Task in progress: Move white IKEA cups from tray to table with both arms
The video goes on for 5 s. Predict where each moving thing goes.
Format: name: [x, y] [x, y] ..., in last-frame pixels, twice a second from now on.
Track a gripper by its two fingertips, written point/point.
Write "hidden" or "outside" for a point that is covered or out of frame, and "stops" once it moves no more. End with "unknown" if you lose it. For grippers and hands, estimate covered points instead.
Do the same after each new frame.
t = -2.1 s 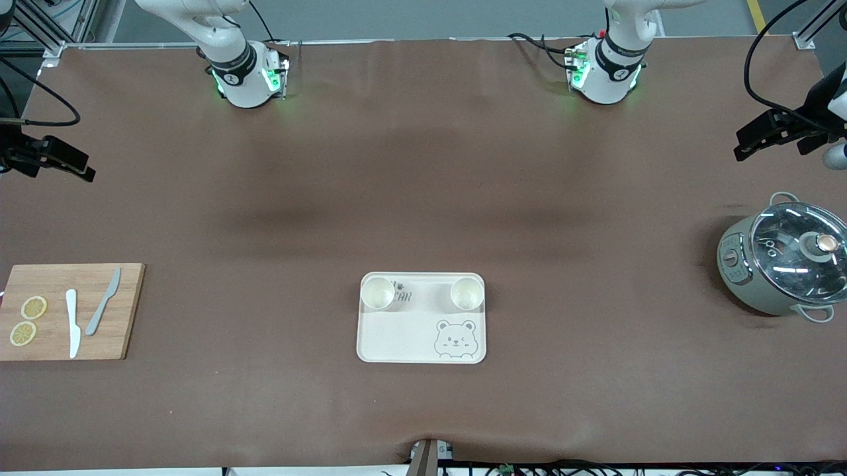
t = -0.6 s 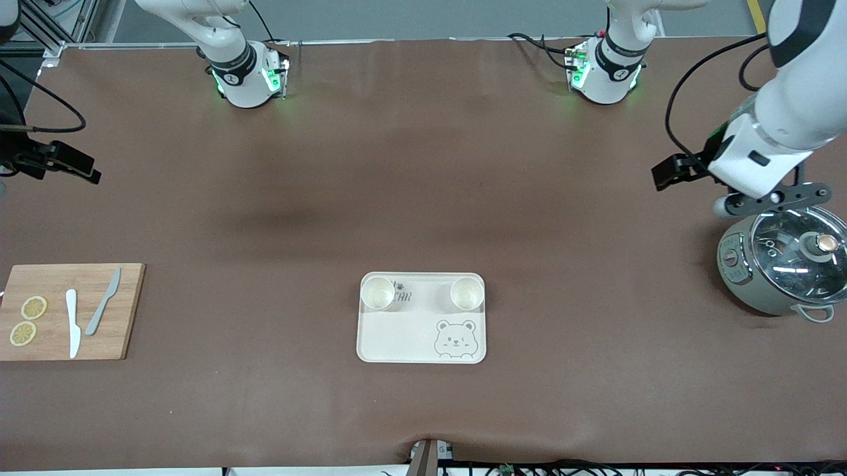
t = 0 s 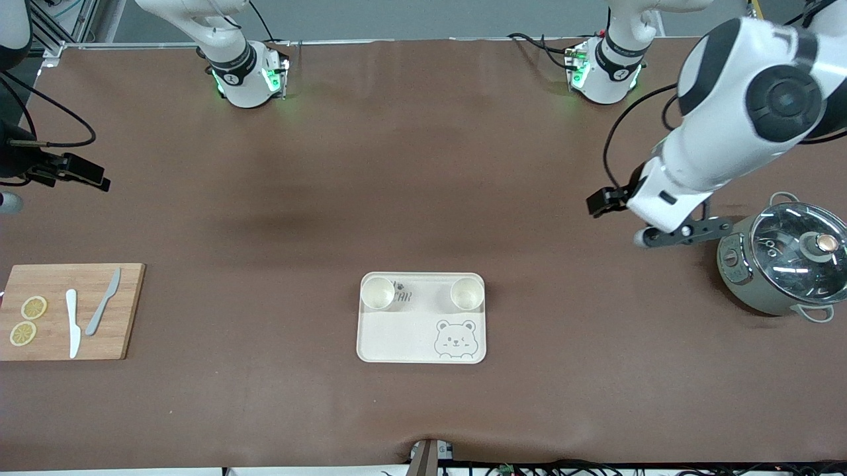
white cup: [466, 294] [466, 294] [466, 294] [466, 294] [466, 294] [464, 295] [491, 300] [534, 304] [585, 291] [635, 281] [637, 272]
robot's left gripper: [594, 214]/[642, 207] [530, 245]/[570, 230] [485, 261]/[519, 241] [466, 288]/[493, 267] [464, 293]/[485, 276] [470, 290]/[472, 289] [478, 299]/[479, 298] [545, 299]/[546, 298] [594, 288]/[596, 287] [649, 279]/[650, 279] [649, 270]/[650, 270]
robot's right gripper: [57, 183]/[107, 187] [66, 188]/[115, 191] [72, 193]/[120, 196] [83, 200]/[130, 203] [113, 234]/[157, 235] [161, 260]/[200, 261] [231, 264]/[266, 272] [299, 267]/[333, 277] [330, 272]/[363, 283] [345, 279]/[369, 290] [361, 285]/[366, 287]

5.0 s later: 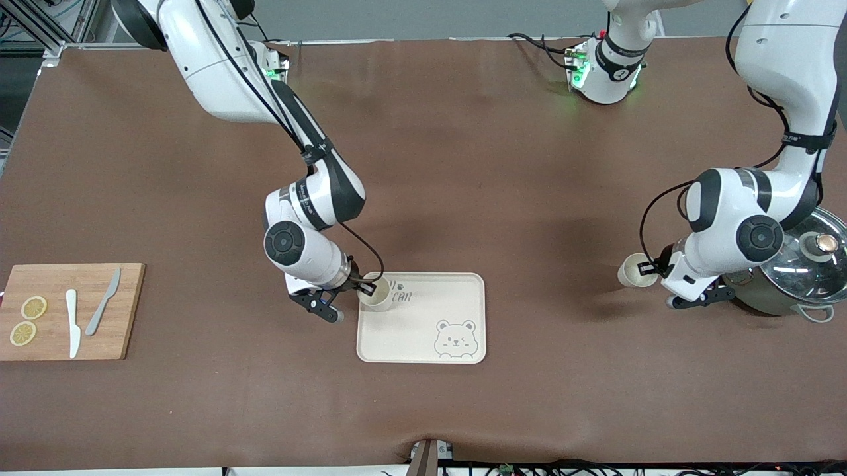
white cup: [376, 292] [378, 297] [330, 296] [284, 287] [237, 275] [191, 263] [183, 260] stops
robot's left gripper: [648, 270]/[649, 270] [632, 269]/[634, 269] [624, 276]/[647, 270] [631, 272]/[667, 264] [651, 271]/[691, 263] [679, 254]/[724, 245] [689, 233]/[738, 223] [692, 202]/[745, 196] [695, 181]/[751, 178] stops
robot's right gripper: [363, 285]/[366, 287] [369, 291]/[370, 292] [329, 288]/[330, 288] [244, 284]/[245, 285] [177, 265]/[179, 265] [165, 261]/[166, 261] [167, 258]/[175, 258] [143, 265]/[174, 261] [92, 285]/[131, 277] [47, 284]/[93, 273] [17, 191]/[69, 191]

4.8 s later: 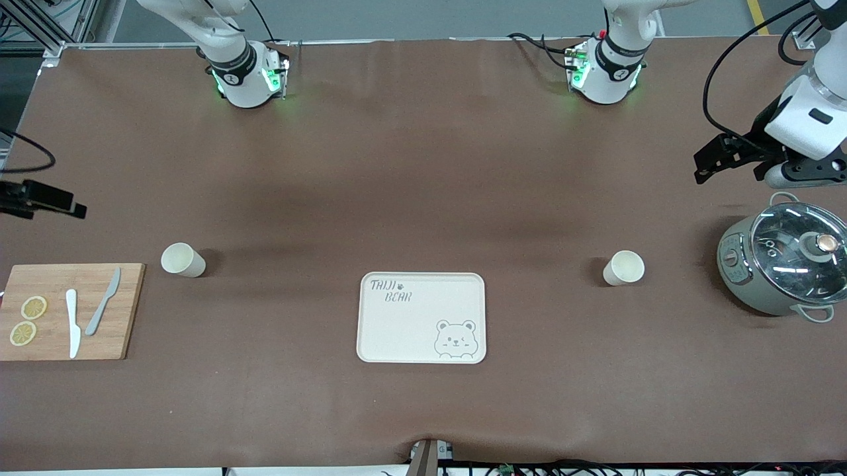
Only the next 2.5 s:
robot's left gripper: [699, 180]/[753, 177] [700, 178]/[754, 175] [709, 177]/[764, 173] [720, 173]/[775, 168] stops
robot's right gripper: [34, 213]/[83, 212] [22, 162]/[74, 163] [23, 167]/[79, 168] [21, 166]/[77, 165] [23, 155]/[80, 153] [28, 152]/[83, 150]

